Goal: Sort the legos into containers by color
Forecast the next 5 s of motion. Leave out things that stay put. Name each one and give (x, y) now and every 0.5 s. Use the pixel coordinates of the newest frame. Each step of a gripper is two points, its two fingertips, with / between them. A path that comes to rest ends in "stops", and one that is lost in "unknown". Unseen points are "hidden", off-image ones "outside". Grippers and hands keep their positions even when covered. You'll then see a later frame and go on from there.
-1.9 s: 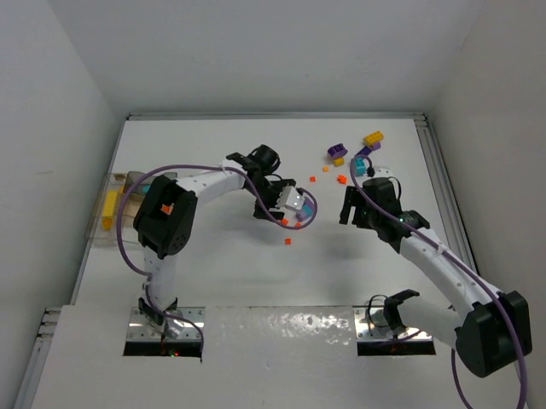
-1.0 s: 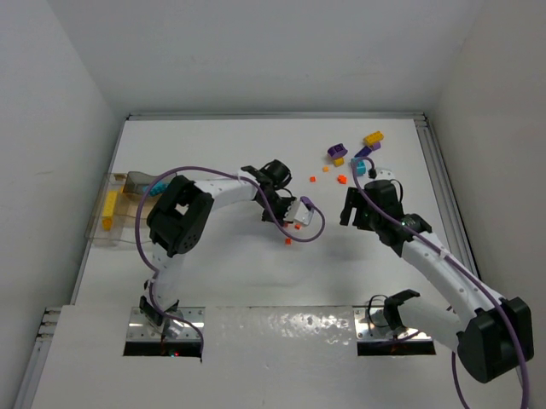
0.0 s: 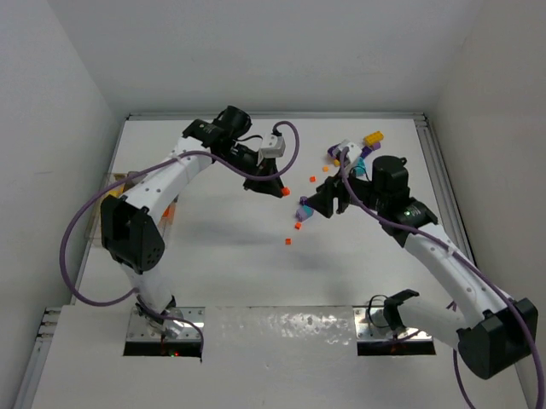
small orange lego: (285, 191) (285, 191) (285, 191) (285, 192) (203, 174) hidden (141, 216) hidden hidden (141, 216) (141, 216)
robot's left gripper: (283, 192)/(283, 193) (284, 191)/(283, 193) (284, 192)/(284, 194) (284, 194)/(284, 196) (204, 179)/(205, 180) (138, 192)/(140, 192) (130, 202)/(148, 204) (226, 165)/(238, 182) (274, 220)/(277, 245) (284, 229)/(286, 250) (288, 237)/(288, 241)
robot's right gripper: (305, 199)/(314, 189) (286, 195)/(293, 184) (282, 193)/(284, 189) (283, 196)/(287, 190) (294, 200)/(309, 186) (294, 202)/(310, 189) (294, 203)/(310, 190) (310, 197)/(332, 191) (342, 201)/(367, 204) stops

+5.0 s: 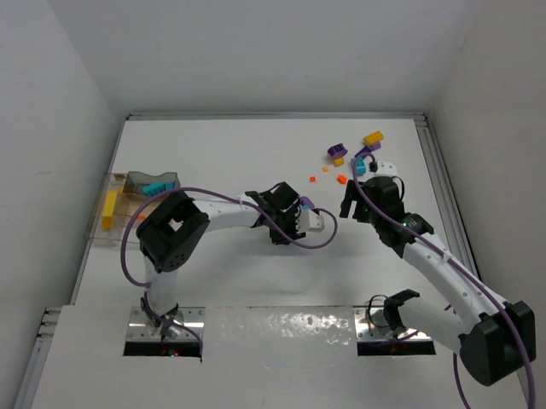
robot's left gripper: (288, 237)/(288, 241) (251, 206)/(252, 207) (137, 178)/(138, 179) (139, 207)/(152, 210) (137, 189)/(142, 191) (209, 168)/(218, 177) (280, 218)/(294, 233) (289, 216)/(300, 226) (295, 220)/(296, 221) (253, 192)/(255, 194) (132, 188)/(134, 188)
robot's right gripper: (344, 203)/(369, 206) (342, 202)/(367, 205) (335, 203)/(358, 205) (334, 202)/(357, 204) (333, 202)/(357, 204) (336, 202)/(360, 204) (347, 201)/(371, 206) (351, 208)/(375, 213) (352, 208)/(376, 213) (350, 208)/(373, 212) (341, 207)/(363, 209)

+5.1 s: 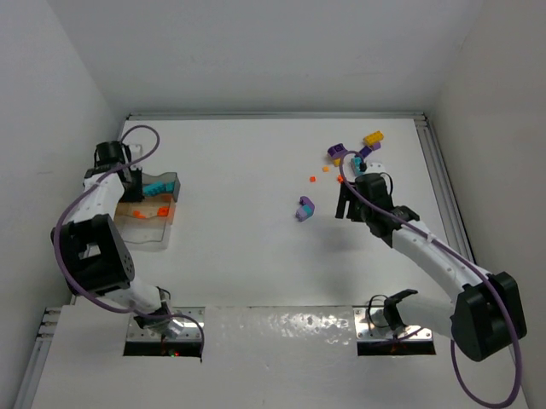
teal lego: (306, 210) (306, 210) (306, 210) (306, 210) hidden hidden hidden (284, 180) (283, 189) stops
long purple lego: (307, 204) (307, 204) (307, 204) (307, 204) hidden hidden hidden (289, 173) (288, 182) (289, 182) (287, 175)
robot's left gripper: (134, 200)/(136, 200) (128, 205)/(144, 204) (208, 150)/(226, 162) (288, 205)/(300, 227) (296, 204)/(307, 222) (301, 209)/(307, 216) (296, 202)/(299, 208) (280, 176)/(283, 185) (281, 187)/(283, 195) (282, 186)/(284, 195) (281, 180)/(283, 189)
robot's right gripper: (340, 206)/(362, 208) (340, 205)/(362, 207) (333, 201)/(355, 201) (340, 203)/(363, 205) (345, 207)/(368, 210) (349, 208)/(372, 211) (352, 209)/(376, 212) (302, 180)/(318, 177) (282, 176)/(297, 173) (285, 173)/(290, 173) (279, 178)/(291, 178)

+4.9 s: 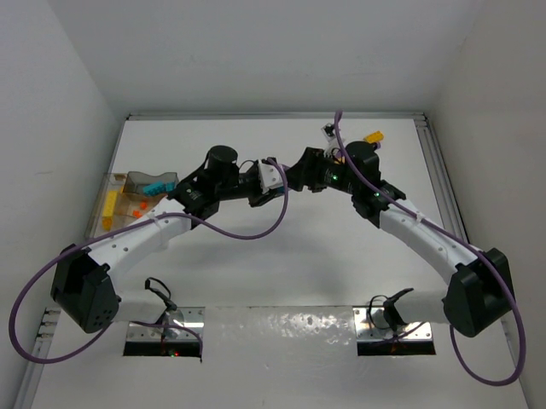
light purple square lego: hidden hidden (275, 179) hidden hidden hidden (122, 223) (130, 227) (142, 238) (142, 239) hidden
teal lego: (281, 187) hidden (282, 176) (283, 176) (287, 176) (302, 177) (304, 174) (291, 169) (288, 170) (277, 168) (264, 168)
long purple lego: (287, 176) (286, 171) (288, 167) (291, 166) (294, 167) (308, 168) (309, 164) (294, 159) (290, 160) (280, 157) (268, 157)
robot's left gripper: (281, 181)/(283, 190) (280, 177)/(283, 186) (264, 170)/(273, 199) (273, 170)/(280, 194) (279, 174)/(281, 182) (212, 173)/(217, 179) (120, 204)/(129, 205) (126, 223)/(134, 222) (120, 226)/(143, 224) (200, 161)/(219, 184) (250, 159)/(262, 190)
robot's right gripper: (278, 176)/(292, 176) (282, 179)/(285, 179) (284, 175)/(289, 175) (284, 175)/(289, 175) (284, 175)/(289, 175) (314, 171)/(320, 172) (307, 179)/(314, 180) (290, 169)/(296, 169) (290, 170)/(296, 170) (278, 167)/(285, 167) (264, 166)/(269, 166)

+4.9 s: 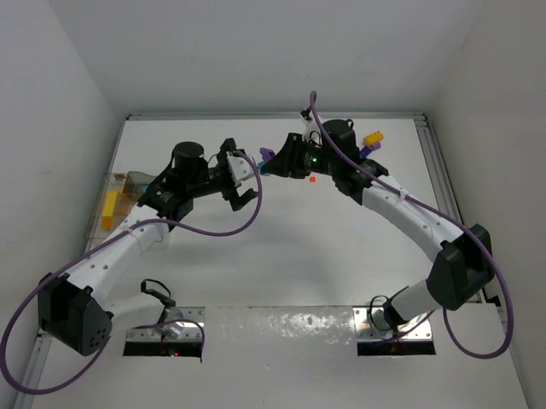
teal lego: (264, 168) hidden hidden hidden hidden hidden (145, 181) (144, 185) (144, 187) hidden hidden
long purple lego: (268, 157) (267, 157) (267, 156) (267, 157) (287, 146) (293, 162) (294, 165) (294, 164) (277, 179) (254, 195) (245, 196)
robot's left gripper: (248, 159)/(260, 191) (262, 157)/(269, 176) (262, 156)/(269, 176) (262, 159)/(267, 171) (253, 188)/(255, 197) (165, 166)/(174, 169) (142, 179)/(150, 178) (133, 183)/(153, 183) (181, 141)/(196, 160) (246, 182)/(241, 210) (250, 191)/(247, 207)
robot's right gripper: (264, 167)/(270, 167) (263, 166)/(268, 167) (263, 166)/(268, 166) (262, 166)/(268, 167) (283, 155)/(289, 156) (289, 173)/(295, 173) (290, 176)/(296, 176) (290, 173)/(296, 173) (279, 184)/(285, 181) (259, 205)/(262, 198) (250, 206)/(252, 198)

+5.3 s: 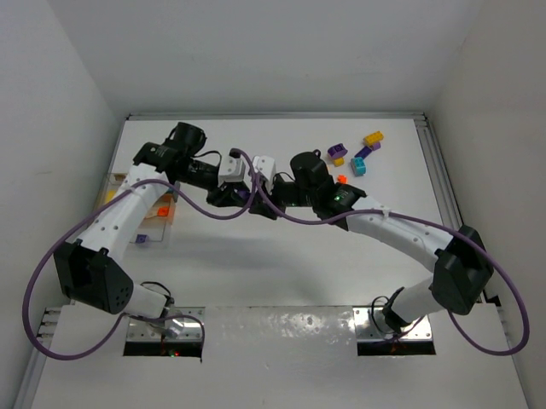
long purple lego: (243, 196) hidden hidden (118, 229) (126, 231) (131, 233) stops
small yellow lego: (339, 161) (339, 161) (339, 161) (339, 161) (339, 161) hidden (339, 161) (339, 161) (339, 161) (336, 160) (326, 156)
robot's left gripper: (249, 194)/(248, 203) (192, 169)/(197, 173) (149, 171)/(158, 173) (118, 227)/(126, 226) (113, 227)/(133, 223) (129, 185)/(146, 186) (142, 161)/(158, 164) (144, 172)/(159, 175) (145, 167)/(160, 170) stops
robot's right gripper: (249, 206)/(252, 198) (260, 202)/(279, 178) (249, 194)/(268, 172) (243, 190)/(263, 171) (243, 192)/(264, 173) (279, 162)/(285, 160) (336, 144)/(361, 148) (333, 134)/(358, 138) (338, 135)/(354, 150) (331, 143)/(344, 158) (330, 147)/(335, 153)

